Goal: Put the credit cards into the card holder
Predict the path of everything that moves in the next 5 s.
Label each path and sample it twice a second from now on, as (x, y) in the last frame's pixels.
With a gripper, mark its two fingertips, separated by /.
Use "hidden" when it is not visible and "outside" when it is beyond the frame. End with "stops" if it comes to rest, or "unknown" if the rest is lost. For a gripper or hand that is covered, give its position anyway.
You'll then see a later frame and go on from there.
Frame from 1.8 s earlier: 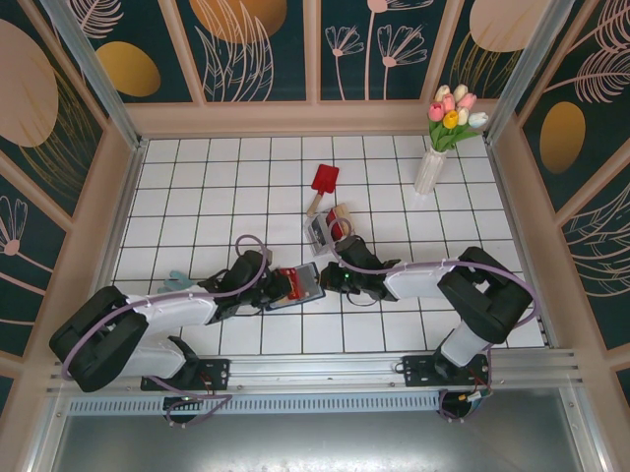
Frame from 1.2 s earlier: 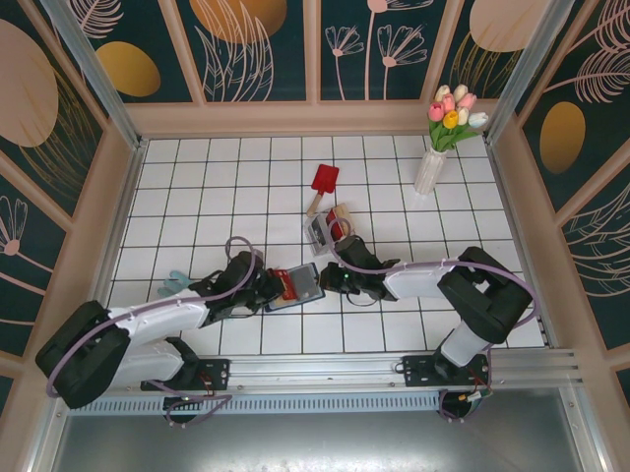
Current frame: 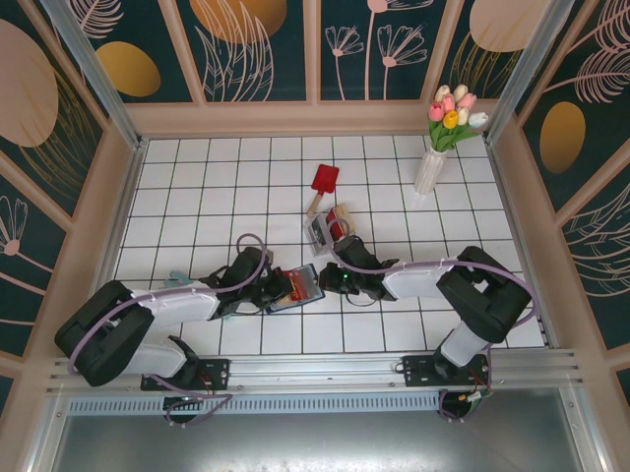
red credit card: (293, 285) (296, 285) (299, 284) (300, 283) (303, 281) (304, 280) (305, 279) stops
robot's left gripper: (293, 289)/(293, 288) (288, 289)/(293, 286) (292, 288)/(296, 286) (281, 288)/(293, 284) (258, 286)/(275, 279) (254, 297)/(271, 287) (254, 296)/(268, 289) (255, 295)/(264, 291) (259, 293)/(273, 283) (270, 291)/(284, 278) (279, 284)/(288, 275)
robot's right gripper: (322, 281)/(323, 281) (320, 280)/(321, 280) (319, 280)/(320, 280) (320, 280)/(321, 280) (318, 272)/(322, 273) (313, 276)/(319, 276) (288, 286)/(290, 285) (300, 280)/(302, 279) (301, 276)/(305, 275) (321, 259)/(332, 260) (322, 272)/(326, 273)

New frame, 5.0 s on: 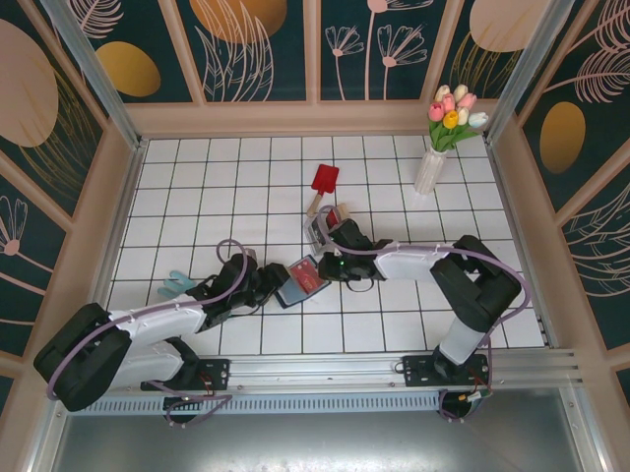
robot's left gripper: (278, 285)/(288, 275) (281, 275)/(282, 275) (284, 274)/(285, 274) (280, 275)/(282, 275) (278, 275)/(280, 275) (278, 275)/(280, 275) (279, 275)/(280, 275) (279, 276)/(280, 275) (279, 275)/(280, 275) (279, 275)/(280, 275) (282, 269)/(283, 269)
robot's right gripper: (322, 272)/(327, 272) (320, 281)/(325, 282) (323, 271)/(334, 272) (331, 272)/(336, 272) (334, 270)/(342, 271) (318, 274)/(322, 273) (333, 271)/(338, 271) (312, 268)/(323, 266) (311, 277)/(323, 273) (319, 274)/(323, 273) (342, 274)/(344, 274)

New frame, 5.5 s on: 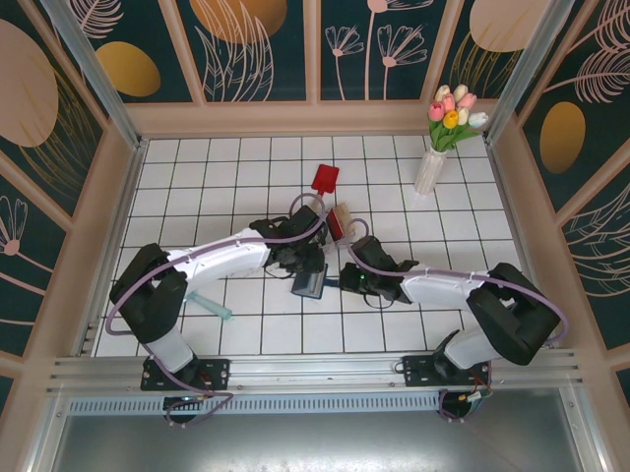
robot's left gripper: (306, 265)/(318, 265) (318, 273)/(334, 271) (286, 265)/(300, 262) (295, 278)/(307, 276) (300, 282)/(310, 280) stops
robot's right gripper: (343, 279)/(345, 279) (344, 272)/(345, 273) (343, 269)/(345, 270) (343, 269)/(344, 270) (331, 266)/(332, 267) (317, 269)/(323, 271) (335, 253)/(340, 255) (330, 270)/(332, 271) (324, 273)/(326, 273) stops

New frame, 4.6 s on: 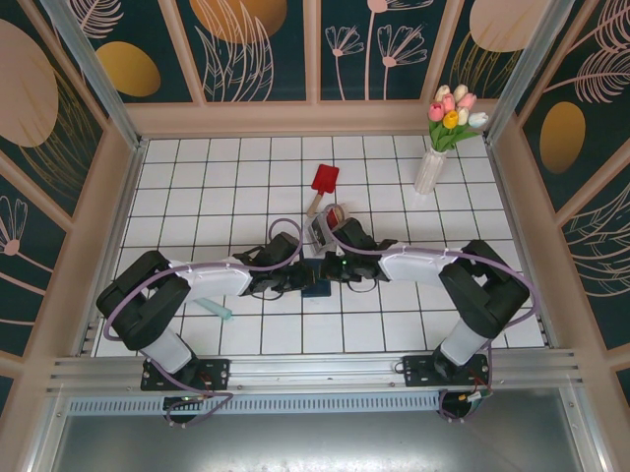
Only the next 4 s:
robot's left gripper: (301, 281)/(310, 279) (302, 280)/(308, 279) (302, 280)/(307, 279) (302, 280)/(307, 279) (301, 280)/(307, 279) (257, 240)/(285, 232) (155, 239)/(190, 223) (162, 227)/(198, 218) (158, 223)/(193, 213)
robot's right gripper: (323, 273)/(325, 274) (323, 274)/(324, 274) (325, 279)/(325, 279) (326, 277)/(326, 277) (328, 268)/(328, 268) (401, 204)/(424, 213) (429, 218)/(454, 224) (428, 217)/(453, 219) (427, 211)/(461, 217)

